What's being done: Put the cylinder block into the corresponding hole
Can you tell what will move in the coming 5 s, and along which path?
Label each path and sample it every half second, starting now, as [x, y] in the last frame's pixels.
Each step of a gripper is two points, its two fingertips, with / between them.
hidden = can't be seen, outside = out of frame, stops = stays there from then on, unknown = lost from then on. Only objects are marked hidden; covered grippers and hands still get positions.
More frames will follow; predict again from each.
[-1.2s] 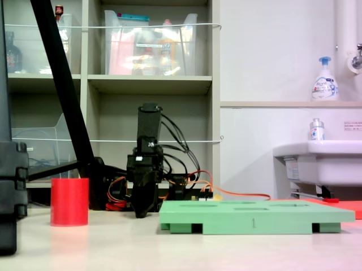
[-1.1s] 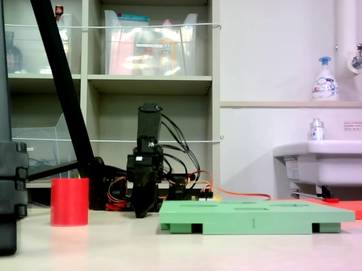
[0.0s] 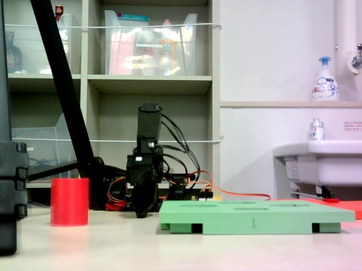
red cylinder block: [70, 202] [70, 202] [70, 202] [70, 202] [70, 202] [70, 202] [72, 202] [97, 183] [151, 152] [186, 158] [196, 177]
black robot gripper: [141, 217]/[141, 215] [98, 158]/[101, 158] [78, 164]/[89, 164] [67, 176]/[102, 176] [54, 180]/[86, 181] [47, 185]/[80, 186] [48, 186]/[80, 187] [73, 168]/[111, 169] [127, 140]/[172, 141] [162, 144]/[209, 147] [175, 159]/[220, 165]

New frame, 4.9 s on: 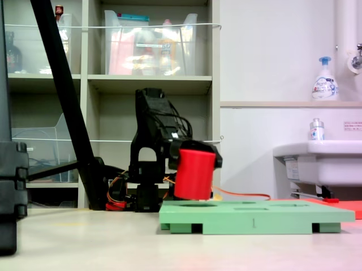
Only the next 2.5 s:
red cylinder block: [195, 174] [201, 187] [203, 194] [201, 197] [199, 200] [198, 202]
black robot gripper: [174, 156]/[219, 162] [183, 168]/[227, 176] [183, 178]/[228, 188] [161, 164]/[191, 170] [139, 150]/[154, 152] [122, 138]/[125, 138]

